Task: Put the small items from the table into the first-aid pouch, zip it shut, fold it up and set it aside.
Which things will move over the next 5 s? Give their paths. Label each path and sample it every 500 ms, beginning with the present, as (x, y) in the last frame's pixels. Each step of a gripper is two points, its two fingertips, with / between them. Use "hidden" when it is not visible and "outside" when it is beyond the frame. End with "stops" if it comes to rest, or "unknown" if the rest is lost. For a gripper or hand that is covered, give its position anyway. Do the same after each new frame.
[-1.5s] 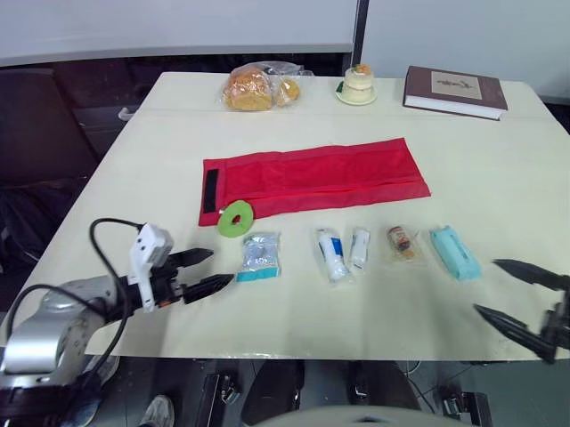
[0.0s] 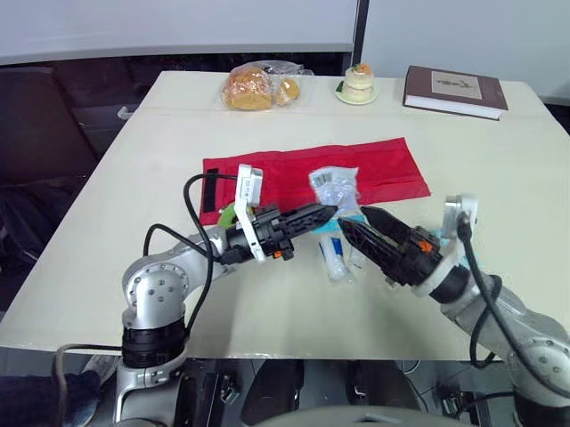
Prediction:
red first-aid pouch: (310, 181) (310, 181) (310, 181) (310, 181) (310, 181) (310, 181) (310, 181) (312, 179) (315, 177) (381, 178) (397, 180)
clear packet with teal edge: (337, 199) (349, 202) (360, 208) (367, 222) (371, 231) (367, 229) (365, 227) (365, 226) (365, 226) (356, 230) (351, 216)
left gripper: (337, 206)/(338, 210) (346, 210)/(347, 213) (340, 208)/(344, 214) (272, 187)/(289, 206) (229, 177)/(249, 200) (227, 184)/(243, 204) (232, 192)/(241, 205) (237, 195)/(241, 202) (241, 194)/(244, 198) (320, 187)/(322, 190) (335, 184)/(336, 188)
right gripper: (338, 220)/(360, 207) (348, 212)/(359, 205) (359, 209)/(360, 207) (365, 224)/(367, 221) (369, 232)/(371, 230) (365, 229)/(367, 227) (363, 227)/(365, 224) (363, 226)/(365, 223) (363, 226)/(364, 223) (354, 230)/(355, 228) (349, 217)/(351, 214)

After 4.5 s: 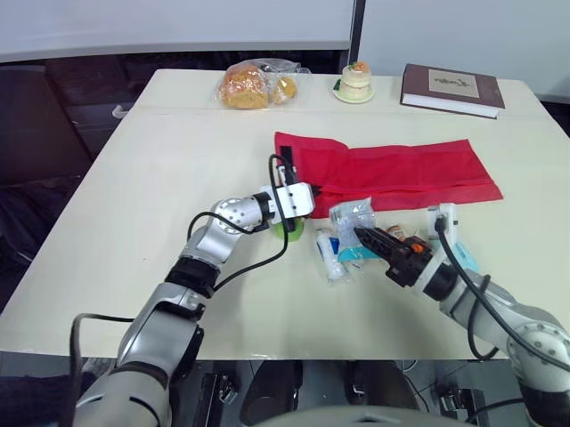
red first-aid pouch: (381, 178) (397, 180) (389, 183) (387, 181) (385, 181) (383, 179) (381, 180) (381, 181) (376, 180) (344, 179) (309, 185)
clear packet with teal edge: (356, 230) (351, 216) (338, 213) (330, 210) (328, 188) (317, 185) (316, 185) (310, 184) (303, 182) (273, 174) (238, 176)
left gripper: (320, 187)/(322, 190) (335, 184)/(336, 188) (328, 191)/(330, 195) (326, 194)/(328, 197) (326, 196)/(328, 199) (314, 185)/(316, 189) (316, 186)/(318, 189) (317, 190)/(319, 194) (313, 191)/(315, 195) (272, 188)/(274, 192) (229, 187)/(234, 195)
right gripper: (354, 230)/(355, 228) (349, 217)/(351, 214) (336, 213)/(338, 210) (327, 211)/(329, 208) (330, 196)/(333, 192) (324, 201)/(327, 197) (327, 206)/(330, 203) (317, 203)/(320, 200) (314, 197)/(316, 193) (354, 197)/(358, 192) (396, 240)/(424, 210)

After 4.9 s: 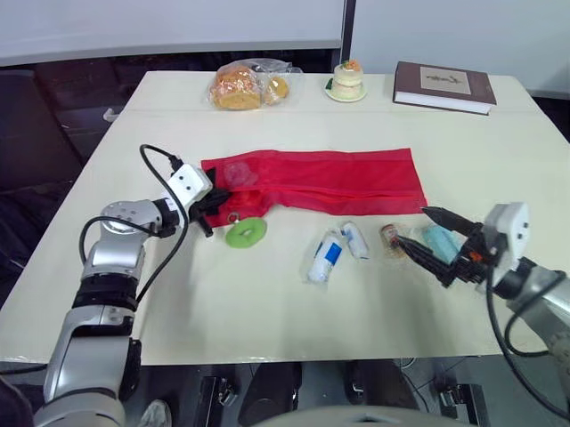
red first-aid pouch: (309, 185) (307, 186) (307, 186) (308, 186) (311, 186) (318, 187) (320, 188) (319, 188) (318, 188) (320, 188) (323, 189)
bandage roll with blue label: (327, 258) (330, 258) (330, 258) (330, 258) (330, 258) (330, 258) (330, 258) (329, 258) (321, 259) (374, 262) (466, 266)
left gripper: (230, 191)/(232, 195) (224, 168)/(244, 197) (285, 169)/(296, 204) (290, 177)/(300, 197) (304, 187)/(306, 191) (313, 192)/(315, 195) stops
right gripper: (394, 238)/(422, 209) (406, 250)/(434, 216) (396, 238)/(427, 206) (388, 231)/(423, 199) (376, 250)/(404, 215) (343, 269)/(355, 223) (323, 272)/(327, 227) (338, 262)/(328, 226) (334, 255)/(330, 239) (384, 262)/(384, 255) (470, 279)/(474, 274)

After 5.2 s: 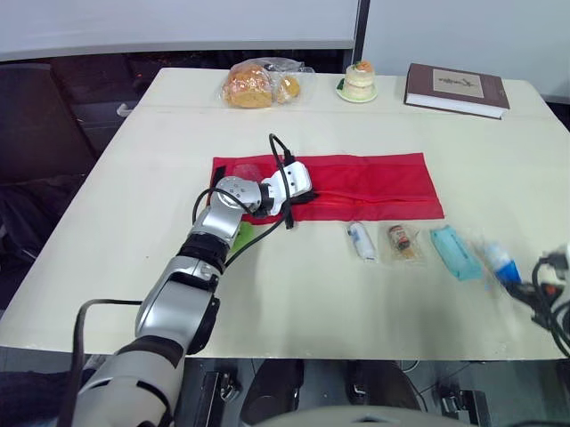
red first-aid pouch: (324, 189) (328, 190) (330, 190) (336, 191) (346, 191) (348, 191) (352, 192) (354, 193) stops
clear packet with teal edge: (248, 178) (252, 179) (253, 180) (259, 180) (269, 181) (270, 181) (275, 183) stops
bandage roll with blue label: (503, 268) (508, 279) (504, 281) (466, 262) (403, 227) (360, 213) (346, 209) (343, 207) (350, 211) (356, 213) (355, 211)
small white gauze roll: (362, 242) (362, 243) (362, 244) (362, 244) (361, 244) (359, 243) (356, 247) stops
left gripper: (318, 193)/(320, 197) (323, 195)/(325, 199) (324, 196)/(326, 199) (331, 193)/(333, 197) (342, 189)/(344, 192) (345, 188)/(346, 191) (351, 190)/(353, 194) (353, 190)/(355, 193) stops
right gripper: (504, 286)/(509, 281) (508, 301)/(524, 290) (502, 298)/(522, 285) (463, 272)/(476, 264) (405, 234)/(409, 230) (361, 219)/(364, 215) (344, 209)/(347, 204) (339, 205)/(342, 200) (348, 205)/(354, 199) (367, 216)/(372, 211) (366, 223)/(369, 219)

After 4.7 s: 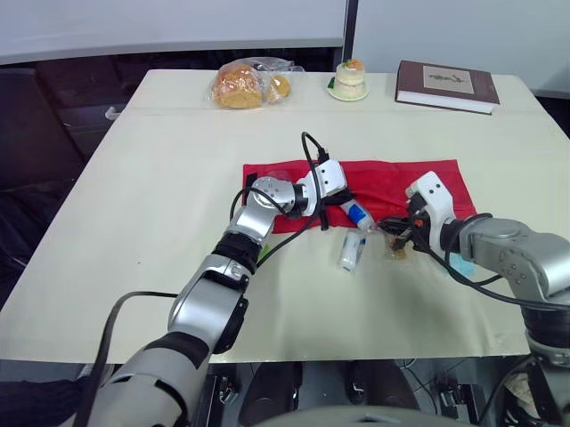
bandage roll with blue label: (357, 213) (354, 209) (356, 189) (356, 184) stops
small white gauze roll: (353, 250) (357, 251) (358, 251) (358, 251) (359, 251) (361, 251) (361, 251) (361, 251) (361, 251) (357, 250) (374, 216)
right gripper: (376, 224)/(379, 220) (360, 223)/(362, 219) (352, 205)/(355, 202) (355, 207)/(359, 204) (412, 227)/(419, 211) (490, 269)/(504, 220) (508, 273)/(522, 224) (482, 284)/(498, 238) (350, 268)/(371, 236) (359, 263)/(367, 255) (372, 228)/(379, 223)

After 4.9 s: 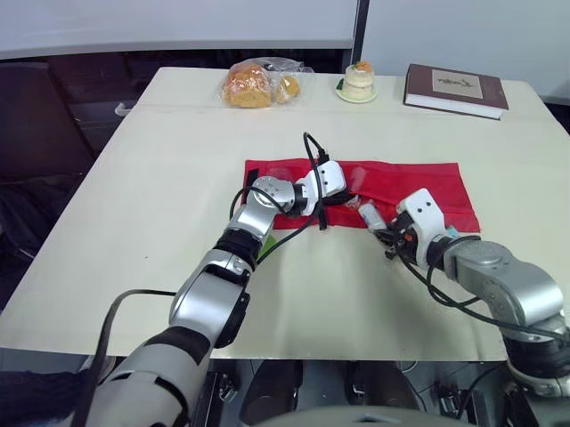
small white gauze roll: (374, 221) (371, 197) (361, 181) (363, 183) (363, 184) (363, 185) (363, 186) stops
clear packet with red-brown item: hidden (403, 246) (403, 246) (403, 246) (403, 246) (403, 246) (403, 246) (404, 246) (405, 246) (405, 244) (396, 226)
right gripper: (373, 233)/(379, 229) (369, 208)/(376, 203) (357, 189)/(364, 184) (353, 207)/(369, 192) (361, 216)/(382, 197) (468, 261)/(489, 224) (521, 279)/(539, 232) (467, 270)/(491, 234) (395, 260)/(425, 238) (405, 250)/(409, 246) (396, 228)/(399, 225)

